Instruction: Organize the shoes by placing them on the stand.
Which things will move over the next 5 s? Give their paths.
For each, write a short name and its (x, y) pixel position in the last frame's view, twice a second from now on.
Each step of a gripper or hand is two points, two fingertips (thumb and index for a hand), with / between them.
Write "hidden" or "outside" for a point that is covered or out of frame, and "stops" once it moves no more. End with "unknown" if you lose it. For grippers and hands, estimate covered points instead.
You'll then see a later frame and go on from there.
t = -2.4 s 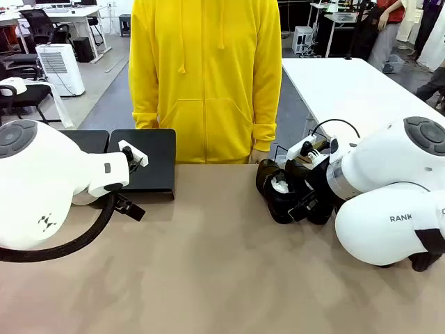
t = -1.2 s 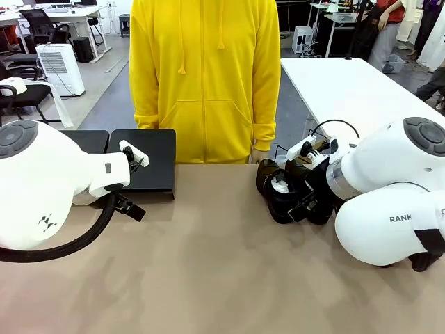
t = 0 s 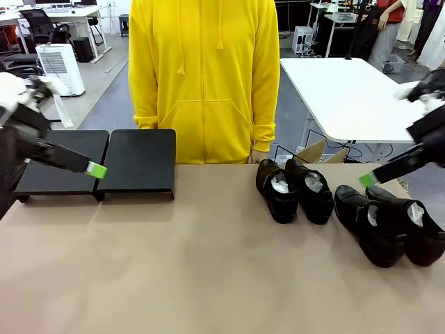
black leather shoe: (370, 226) (370, 226) (370, 226) (369, 224) (336, 166) (288, 121) (243, 110) (213, 104) (212, 104) (211, 99) (216, 98)
brown wooden shoe brush: hidden hidden hidden hidden hidden hidden hidden (178, 84) (205, 85) (189, 92) (195, 91)
hand on the left: outside outside outside outside outside outside outside (181, 72)/(179, 81) (211, 74)/(213, 75) (194, 80)/(193, 84) (199, 79)/(199, 86)
hand on the right: (251, 165)/(256, 171) (290, 180)/(309, 185) (330, 196)/(362, 198) (346, 206)/(386, 205) (316, 153)/(345, 156) (276, 108)/(289, 121) (242, 95)/(244, 119) (225, 88)/(215, 117) (229, 88)/(218, 116) (230, 85)/(217, 109) (235, 85)/(222, 108)
robot's left gripper: (96, 173)/(74, 167) (69, 174)/(50, 171) stops
robot's right gripper: (391, 167)/(368, 177) (437, 153)/(415, 159) (438, 153)/(416, 159) (438, 153)/(416, 159) (438, 153)/(416, 159) (432, 149)/(410, 157) (391, 139)/(362, 146) (370, 145)/(339, 154) (360, 148)/(332, 155) (355, 149)/(334, 154) (320, 159)/(300, 164)

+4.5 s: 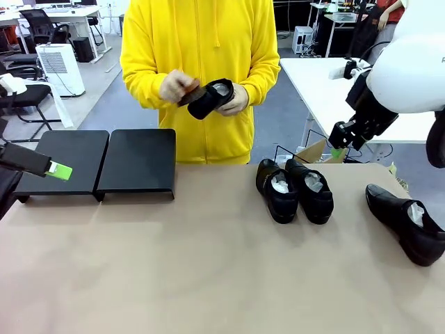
black leather shoe with buckle: (277, 191) (277, 191) (277, 191) (277, 191) (277, 191) (277, 191) (277, 191) (277, 191) (276, 190) (273, 177) (272, 182)
black leather shoe: (211, 99) (216, 98) (220, 95) (222, 92) (219, 93) (215, 98) (216, 106) (216, 115) (216, 119) (209, 121) (206, 118)
brown wooden shoe brush: (189, 92) (195, 91) (200, 85) (198, 86) (194, 89) (198, 87) (199, 96) (200, 104) (197, 113) (196, 104) (203, 95)
hand on the left: (194, 80)/(193, 84) (199, 79)/(199, 86) (204, 74)/(205, 78) (202, 75)/(200, 80) (197, 77)/(193, 85) (203, 75)/(201, 82) (205, 83)/(206, 91) (207, 92)/(211, 99) (201, 101)/(201, 113) (202, 93)/(204, 101) (211, 84)/(216, 89)
hand on the right: (230, 85)/(217, 109) (235, 85)/(222, 108) (240, 84)/(224, 106) (242, 84)/(224, 105) (237, 84)/(221, 105) (234, 88)/(221, 107) (233, 92)/(223, 108) (233, 97)/(225, 110) (232, 100)/(224, 114) (227, 103)/(227, 118) (225, 99)/(227, 115)
robot's right gripper: (355, 149)/(334, 154) (320, 159)/(300, 164) (314, 163)/(294, 167) (310, 181)/(289, 183) (300, 179)/(280, 179) (298, 185)/(278, 185) (294, 191)/(278, 190) (292, 193)/(290, 193) (291, 192)/(290, 192) (288, 173)/(287, 173) (290, 183)/(288, 183)

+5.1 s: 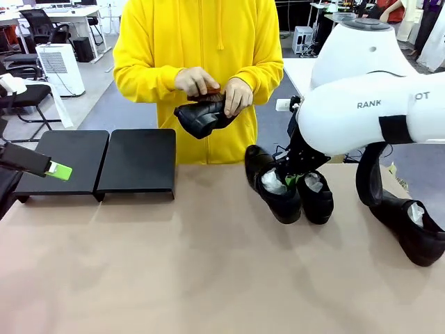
black leather shoe with buckle: (273, 184) (250, 206) (221, 235) (214, 241) (208, 246) (204, 250) stops
black leather shoe: (206, 118) (213, 105) (216, 101) (222, 93) (227, 85) (236, 81) (244, 82) (247, 85) (252, 86) (248, 91) (255, 93)
brown wooden shoe brush: (205, 93) (195, 93) (197, 93) (201, 86) (205, 79) (213, 75) (221, 74) (222, 74) (220, 79) (228, 74) (225, 88)
hand on the left: (213, 83)/(218, 87) (200, 82)/(203, 90) (202, 81)/(204, 89) (204, 75)/(205, 81) (207, 70)/(206, 73) (215, 65)/(216, 66) (226, 61)/(231, 61) (227, 61)/(232, 60) (228, 67)/(234, 67) (236, 58)/(243, 56) (236, 74)/(243, 76)
hand on the right: (225, 98)/(227, 114) (232, 88)/(226, 102) (234, 85)/(226, 100) (240, 81)/(230, 98) (247, 78)/(233, 96) (254, 77)/(234, 98) (259, 80)/(228, 97) (255, 79)/(221, 84) (259, 82)/(231, 105) (268, 81)/(259, 102) (274, 79)/(272, 99)
robot's left gripper: (67, 175)/(48, 172) (67, 175)/(48, 172) (67, 175)/(47, 172) (67, 175)/(47, 172) (67, 175)/(47, 172) (67, 175)/(47, 172) (67, 175)/(47, 172) (70, 177)/(50, 173) (152, 207)/(122, 200) (178, 206)/(144, 201) (215, 216)/(177, 211)
robot's right gripper: (291, 182)/(290, 182) (266, 206)/(265, 206) (226, 252)/(225, 252) (216, 256)/(214, 255) (231, 254)/(211, 250) (247, 246)/(210, 239) (246, 250)/(209, 244) (255, 245)/(217, 237) (339, 220)/(299, 197) (361, 218)/(322, 192) (400, 223)/(354, 199)

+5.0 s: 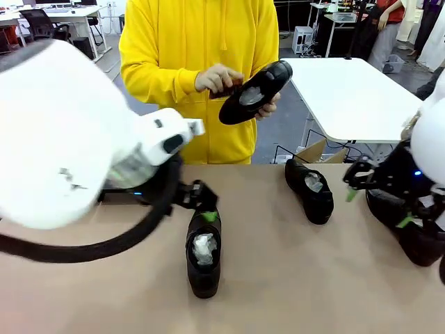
black leather shoe with buckle: (204, 250) (204, 250) (204, 250) (204, 250) (204, 250) (204, 250) (196, 246) (149, 224) (101, 203) (54, 186) (34, 170)
black leather shoe: (255, 93) (256, 92) (257, 90) (260, 88) (268, 82) (272, 78) (270, 78) (266, 83) (262, 87) (268, 92) (262, 90)
brown wooden shoe brush: (225, 88) (227, 83) (229, 78) (230, 75) (232, 79) (234, 81) (237, 80) (238, 78) (239, 75) (231, 90) (231, 85)
hand on the left: (236, 74)/(243, 76) (237, 69)/(244, 70) (238, 64)/(245, 64) (238, 62)/(245, 62) (236, 67)/(240, 73) (237, 69)/(239, 79) (242, 67)/(244, 76) (244, 64)/(246, 72) (247, 61)/(248, 68) (243, 77)/(247, 77) (239, 73)/(243, 75)
hand on the right: (274, 79)/(272, 99) (272, 80)/(261, 101) (269, 82)/(251, 103) (268, 83)/(244, 102) (270, 81)/(250, 91) (270, 80)/(253, 84) (269, 80)/(253, 85) (270, 80)/(257, 92) (270, 81)/(261, 99) (280, 85)/(273, 108) (273, 82)/(258, 104)
robot's left gripper: (215, 216)/(177, 211) (243, 224)/(204, 225) (259, 237)/(219, 240) (254, 245)/(215, 248) (249, 255)/(213, 257) (237, 260)/(218, 261) (226, 261)/(224, 261) (232, 253)/(230, 253) (173, 210)/(171, 210) (69, 188)/(68, 188) (78, 192)/(77, 191)

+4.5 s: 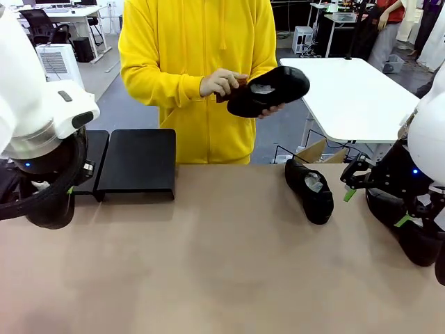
black leather shoe with buckle: (54, 186) (34, 170) (14, 154) (12, 148) (22, 148) (32, 149) (35, 149) (36, 153) stops
black leather shoe: (268, 92) (262, 90) (255, 87) (256, 90) (261, 97) (267, 104) (318, 135) (361, 196) (368, 225) stops
brown wooden shoe brush: (231, 90) (231, 85) (231, 79) (222, 83) (205, 92) (189, 102) (198, 110) (208, 115) (210, 117) (206, 115) (195, 110)
hand on the left: (243, 77)/(247, 77) (239, 73)/(243, 75) (235, 70)/(239, 74) (223, 74)/(227, 82) (207, 83)/(210, 95) (191, 91)/(193, 108) (202, 100)/(202, 118) (212, 105)/(209, 123) (213, 108)/(210, 125) (209, 106)/(207, 124) (195, 102)/(197, 121)
hand on the right: (280, 85)/(273, 108) (273, 82)/(258, 104) (267, 79)/(244, 101) (263, 80)/(245, 98) (261, 83)/(258, 96) (260, 86)/(271, 93) (306, 117)/(325, 118) (348, 173)/(379, 174) (358, 203)/(386, 206) (342, 171)/(359, 172) (280, 156)/(286, 159)
robot's left gripper: (69, 188)/(68, 188) (78, 192)/(77, 191) (12, 162)/(10, 162) (28, 153)/(27, 153) (33, 155)/(31, 155) (42, 158)/(41, 158) (42, 159)/(41, 159) (42, 162)/(41, 162) (44, 164)/(39, 163) (48, 157)/(31, 155) (45, 152)/(28, 150)

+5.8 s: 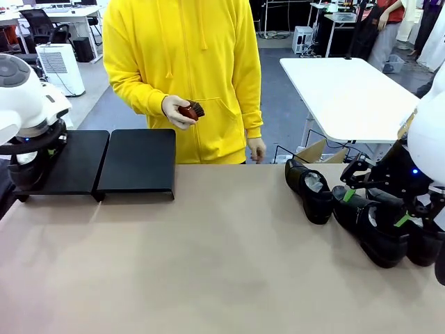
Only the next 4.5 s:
black leather shoe: (407, 225) (407, 225) (407, 225) (387, 178) (332, 137) (225, 106) (218, 103) (219, 99) (219, 95) (220, 93)
brown wooden shoe brush: (191, 111) (206, 112) (201, 113) (203, 114) (194, 113) (170, 109) (175, 97) (201, 83) (208, 82) (203, 81)
hand on the left: (189, 104)/(195, 122) (205, 105)/(208, 125) (202, 106)/(199, 125) (203, 107)/(203, 126) (194, 105)/(196, 124) (169, 99)/(171, 119) (175, 86)/(175, 102) (206, 72)/(207, 76) (213, 72)/(213, 73) (211, 70)/(209, 72)
hand on the right: (253, 158)/(259, 164) (369, 159)/(387, 159) (385, 203)/(412, 200) (370, 158)/(394, 159) (323, 118)/(337, 131) (227, 87)/(219, 124) (221, 84)/(216, 120) (231, 83)/(223, 114) (238, 82)/(227, 108) (241, 81)/(226, 106)
robot's left gripper: (53, 149)/(35, 147) (79, 153)/(61, 150) (116, 193)/(100, 191) (126, 198)/(111, 197) (155, 220)/(130, 225) (161, 228)/(122, 234) stops
robot's right gripper: (395, 222)/(349, 198) (395, 222)/(349, 198) (395, 222)/(349, 198) (395, 222)/(349, 198) (395, 222)/(349, 198) (395, 222)/(349, 198) (374, 210)/(330, 196) (367, 206)/(325, 193) (352, 202)/(312, 192) (325, 182)/(291, 177)

